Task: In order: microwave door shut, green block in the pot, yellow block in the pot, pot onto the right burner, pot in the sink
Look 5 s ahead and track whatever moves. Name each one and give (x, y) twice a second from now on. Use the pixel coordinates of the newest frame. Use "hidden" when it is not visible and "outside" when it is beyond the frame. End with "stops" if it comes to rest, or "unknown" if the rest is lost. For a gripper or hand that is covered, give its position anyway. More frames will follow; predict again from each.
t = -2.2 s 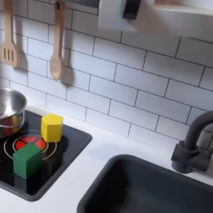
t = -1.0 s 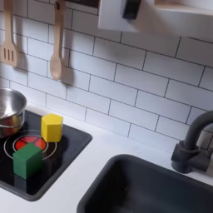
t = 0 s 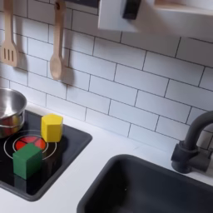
gripper: outside outside outside outside (16, 5) (5, 37) (7, 64) (43, 93) (94, 119) (140, 121) (157, 112)

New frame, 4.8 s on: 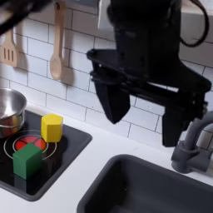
white microwave door: (156, 14) (156, 14) (157, 13) (159, 12) (161, 10) (163, 9) (165, 8) (167, 8) (169, 7) (171, 7) (171, 7)
gripper: (151, 115) (162, 107) (154, 93) (151, 78) (145, 65) (142, 56) (140, 46) (138, 41) (141, 38) (142, 38) (134, 47)

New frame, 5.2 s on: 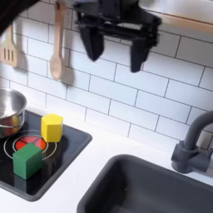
gripper: (121, 49) (86, 63) (60, 76) (42, 97) (32, 106) (27, 116) (26, 126) (25, 137) (23, 146) (22, 152) (24, 156)

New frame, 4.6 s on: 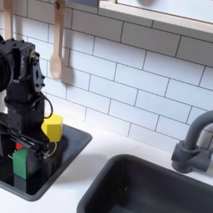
green block: (28, 161) (28, 161) (28, 161) (28, 161) (28, 162) (30, 154) (32, 141) (34, 130) hidden hidden hidden
gripper: (22, 153) (24, 156) (27, 157) (30, 161) (32, 164) (30, 164) (35, 150) (34, 126) (12, 100) outside outside

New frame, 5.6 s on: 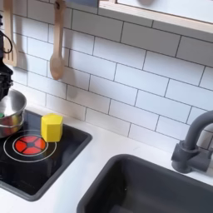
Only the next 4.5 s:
green block: (0, 117) (0, 117) hidden hidden hidden (1, 122) stops
steel pot: (4, 112) (4, 112) (4, 112) (4, 113) (5, 114) (7, 116) stops
gripper: outside outside outside outside outside outside (12, 90) (37, 97) (49, 103) (50, 107)

